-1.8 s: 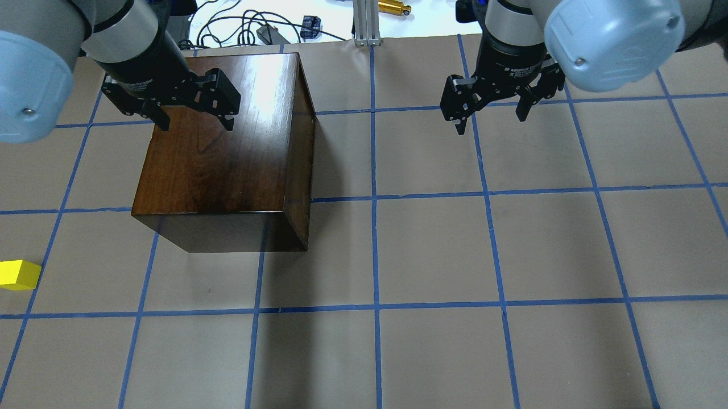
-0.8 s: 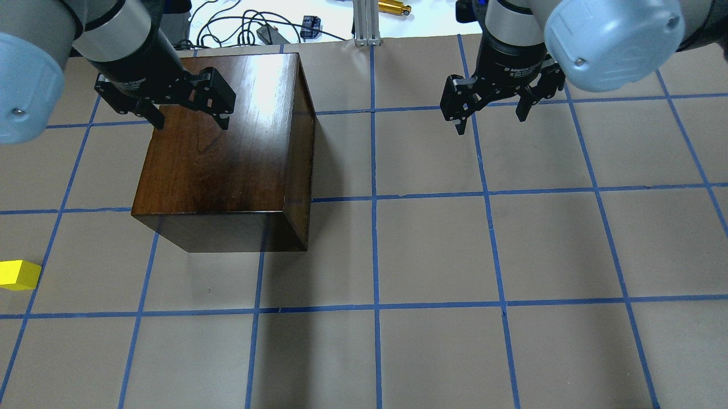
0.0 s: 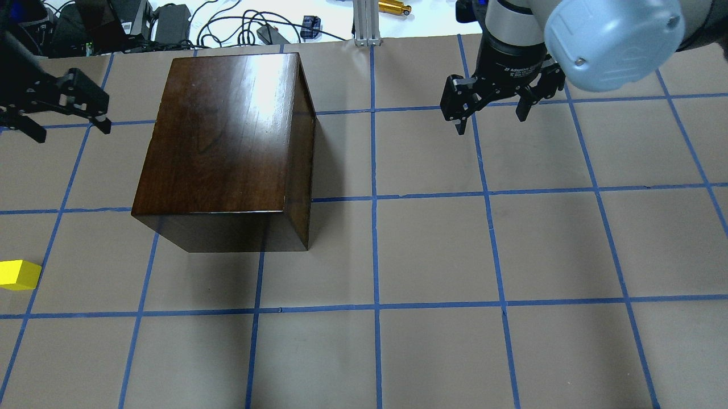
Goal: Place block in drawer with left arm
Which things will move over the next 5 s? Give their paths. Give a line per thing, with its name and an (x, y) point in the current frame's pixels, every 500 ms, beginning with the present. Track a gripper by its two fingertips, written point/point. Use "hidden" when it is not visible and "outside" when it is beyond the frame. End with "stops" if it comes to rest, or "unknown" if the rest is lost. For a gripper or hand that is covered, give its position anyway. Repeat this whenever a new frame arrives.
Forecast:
wooden drawer: hidden hidden hidden hidden hidden hidden hidden hidden hidden (188, 150) (166, 151)
left gripper: (41, 140)/(107, 132) (0, 167)/(27, 156) (1, 172)/(29, 161) (40, 165)/(69, 154) (79, 158)/(109, 148) (107, 159)/(133, 149) (132, 161)/(150, 146) (133, 164)/(148, 145) (130, 167)/(144, 145) (126, 170)/(139, 144) (98, 178)/(111, 152)

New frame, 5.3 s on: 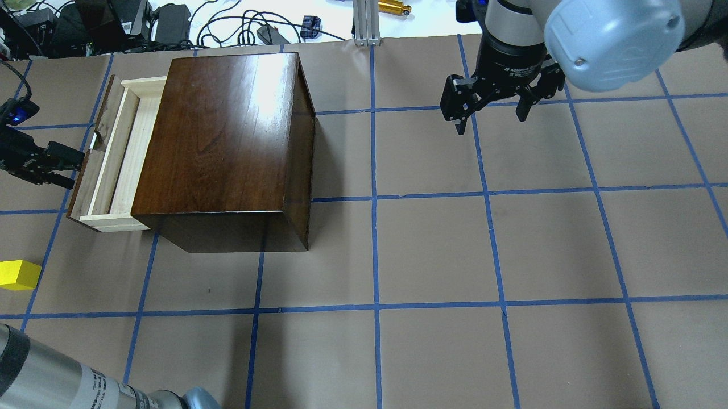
left gripper: (73, 184)/(88, 159) (35, 179)/(57, 162) (2, 167)/(34, 157) outside (4, 151)/(15, 138) (67, 130)/(119, 120) (101, 123)/(168, 116) (122, 124)/(189, 119) (136, 124)/(203, 121) (111, 119)/(174, 121) (74, 117)/(135, 124)

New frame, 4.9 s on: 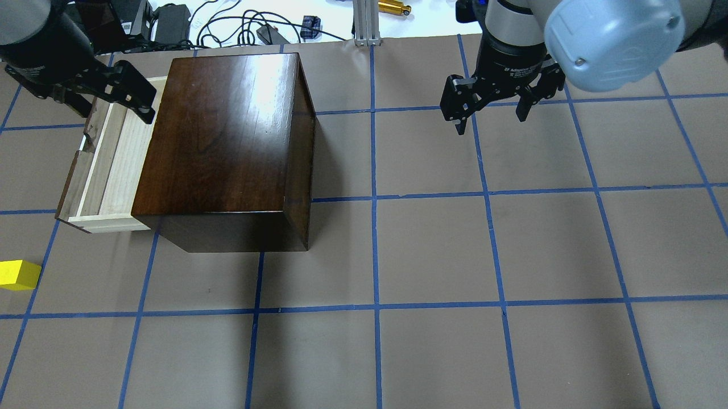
left gripper: (90, 115)/(150, 120) (14, 126)/(77, 136) outside outside outside outside (0, 297)/(6, 247) (3, 300)/(9, 250) (9, 306)/(14, 256) (15, 309)/(18, 257) (15, 304)/(21, 262)

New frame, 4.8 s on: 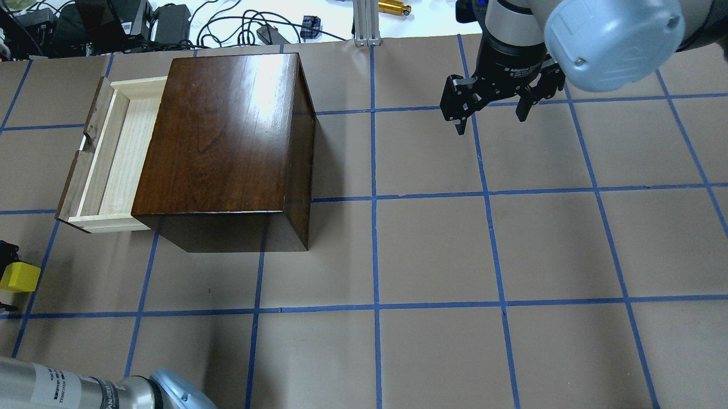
yellow block: (19, 277) (18, 284) (18, 284) (18, 284) (17, 282) hidden (26, 124) (67, 123) (117, 126) (134, 145) (134, 145)
left gripper: (17, 309)/(19, 257) (14, 300)/(22, 267) (14, 300)/(22, 267) (13, 300)/(21, 267) (11, 298)/(18, 265) outside (25, 145)/(23, 103) (65, 143)/(65, 103) (115, 144)/(115, 108) (127, 158)/(136, 123) (100, 150)/(108, 104)

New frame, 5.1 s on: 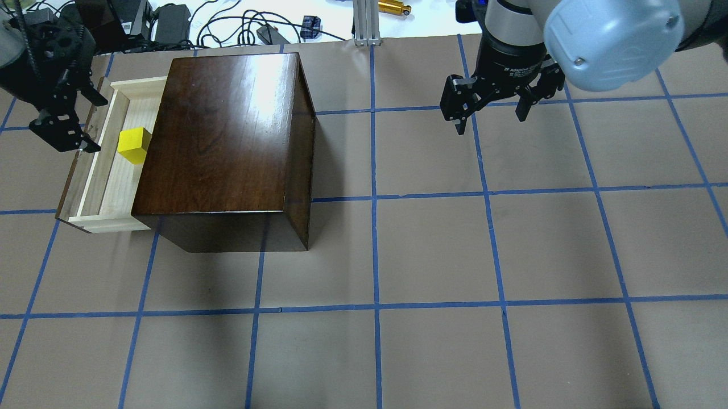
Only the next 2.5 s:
left gripper: (97, 149)/(105, 102) (84, 153)/(71, 108) (99, 127)/(121, 116) (137, 112)/(198, 120) (164, 124)/(229, 121) (165, 125)/(230, 121)

